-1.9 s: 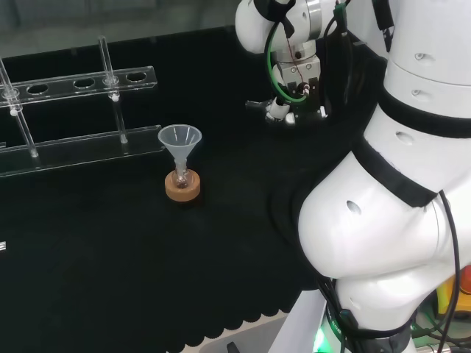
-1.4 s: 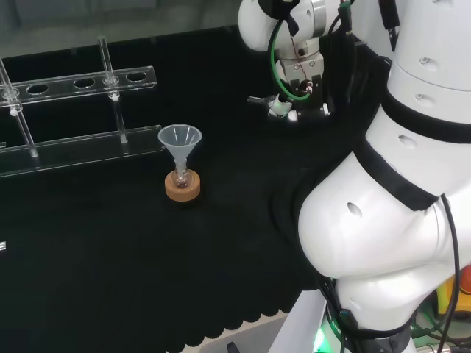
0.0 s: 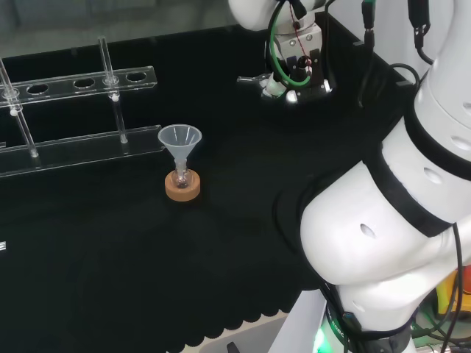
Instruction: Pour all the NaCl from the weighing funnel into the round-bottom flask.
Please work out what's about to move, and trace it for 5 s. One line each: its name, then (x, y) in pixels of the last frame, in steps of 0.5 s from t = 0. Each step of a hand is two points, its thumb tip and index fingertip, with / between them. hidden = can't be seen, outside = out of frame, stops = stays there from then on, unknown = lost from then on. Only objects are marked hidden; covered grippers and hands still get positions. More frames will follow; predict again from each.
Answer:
clear glass weighing funnel: (261, 79) (249, 83) (238, 88) (230, 90) (221, 92) (215, 96) (214, 101) (213, 106) stops
robot hand: (269, 94)/(264, 83) (259, 97)/(253, 86) (250, 101)/(244, 90) (244, 102)/(235, 92) (237, 104)/(227, 94) (233, 106)/(222, 97) (232, 111)/(220, 102) (231, 115)/(219, 106) stops

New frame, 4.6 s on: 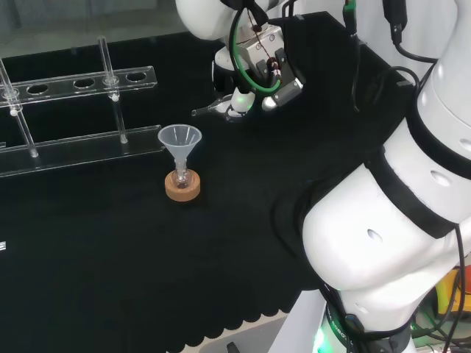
clear glass weighing funnel: (216, 107) (215, 106) (213, 104) (211, 104) (210, 104) (208, 104) (207, 104) (207, 101) (207, 100) (203, 96) (199, 92)
robot hand: (233, 116)/(222, 107) (232, 114)/(221, 106) (231, 112)/(219, 105) (230, 110)/(217, 104) (229, 109)/(215, 104) (227, 108)/(213, 103) (226, 107)/(212, 103) (227, 104)/(213, 101) (226, 102)/(211, 99) (223, 98)/(208, 95) (219, 94)/(203, 91)

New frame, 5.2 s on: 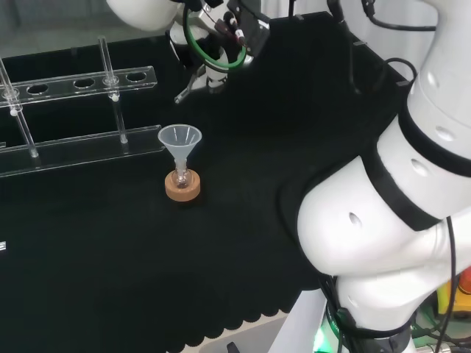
clear glass weighing funnel: (194, 84) (188, 87) (210, 105) (208, 107) (206, 107) (197, 119) hidden hidden hidden hidden hidden
robot hand: (215, 85)/(199, 83) (209, 85)/(193, 84) (228, 101)/(214, 101) (225, 104)/(211, 104) (223, 101)/(209, 103) (215, 112)/(200, 115) (209, 117)/(195, 120) (207, 118)/(192, 122) (205, 119)/(190, 124) stops

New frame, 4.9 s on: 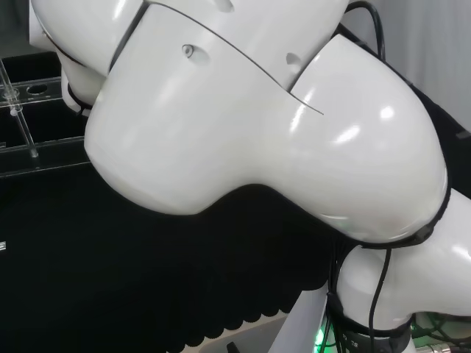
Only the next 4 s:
robot's hand: (204, 66) (203, 62) (205, 61) (207, 59) (207, 61) (209, 56) (212, 49) (213, 48) (208, 57)

